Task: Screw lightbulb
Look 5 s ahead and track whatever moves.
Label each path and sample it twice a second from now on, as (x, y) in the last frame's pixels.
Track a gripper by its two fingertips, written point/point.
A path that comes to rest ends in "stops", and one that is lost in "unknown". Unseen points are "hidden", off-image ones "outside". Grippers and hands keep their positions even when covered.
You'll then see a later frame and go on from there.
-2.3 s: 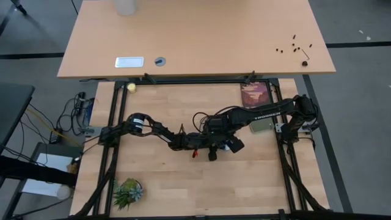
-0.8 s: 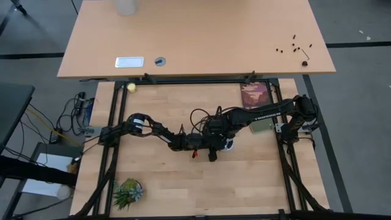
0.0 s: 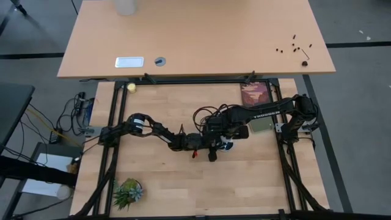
robot's right gripper: (219, 140)/(230, 140) (219, 140)/(231, 138) (219, 137)/(234, 132) (219, 133)/(231, 124) (235, 140)/(229, 125) (235, 140)/(223, 129) (234, 144)/(221, 135) (230, 144)/(220, 136) (226, 145)/(222, 135) (220, 143)/(226, 136) (217, 138)/(227, 138)

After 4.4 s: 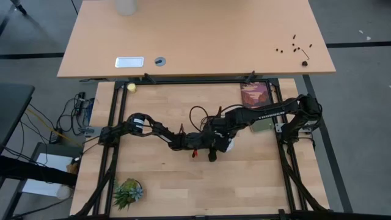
robot's right gripper: (221, 143)/(225, 135) (217, 138)/(227, 138) (217, 137)/(229, 135) (218, 128)/(231, 123) (234, 139)/(230, 124) (240, 132)/(228, 123) (232, 140)/(220, 132) (231, 143)/(221, 135) (228, 144)/(223, 136) (222, 146)/(227, 138) (222, 145)/(233, 142)

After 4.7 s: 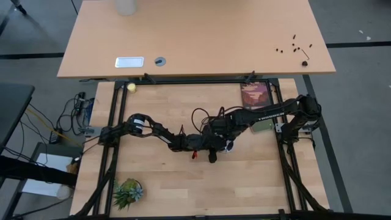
robot's left gripper: (225, 137)/(227, 144) (225, 137)/(227, 144) (225, 137)/(227, 144) (224, 137)/(226, 144) (224, 137)/(226, 144) (225, 139)/(226, 147) (225, 143)/(226, 150) (225, 144)/(225, 152) (225, 144)/(225, 151) (224, 139)/(225, 146) (225, 145)/(224, 152)
robot's right gripper: (221, 145)/(228, 139) (222, 144)/(232, 142) (220, 142)/(233, 139) (223, 146)/(235, 140) (235, 150)/(246, 142) (233, 153)/(241, 144) (228, 150)/(236, 141) (222, 151)/(229, 141) (222, 157)/(228, 146) (226, 168)/(231, 156) (231, 155)/(237, 143)

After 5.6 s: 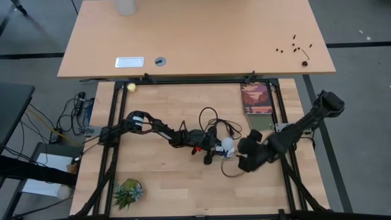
robot's right gripper: (237, 156)/(241, 144) (238, 153)/(234, 140) (234, 147)/(228, 135) (228, 152)/(222, 141) (229, 152)/(223, 142) (226, 151)/(228, 140) (220, 147)/(231, 144) (221, 144)/(233, 139) (227, 144)/(236, 135) (241, 151)/(238, 138) (239, 143)/(233, 132)

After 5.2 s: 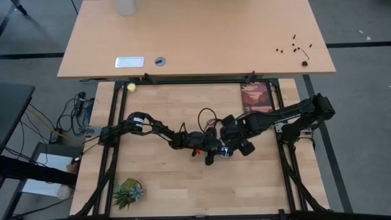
robot's right gripper: (235, 143)/(228, 133) (228, 150)/(221, 140) (226, 151)/(220, 142) (224, 151)/(225, 140) (221, 147)/(230, 143) (219, 145)/(229, 143) (219, 144)/(228, 137) (227, 141)/(230, 126) (237, 145)/(229, 133) (230, 151)/(222, 139) (227, 148)/(224, 138)

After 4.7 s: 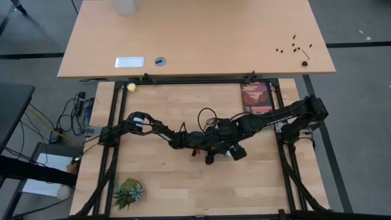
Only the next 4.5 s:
robot's right gripper: (229, 150)/(223, 138) (225, 148)/(226, 137) (221, 146)/(230, 141) (221, 143)/(231, 140) (220, 138)/(231, 133) (218, 137)/(226, 128) (239, 146)/(238, 132) (236, 149)/(232, 136) (230, 150)/(224, 138) (228, 149)/(227, 139)

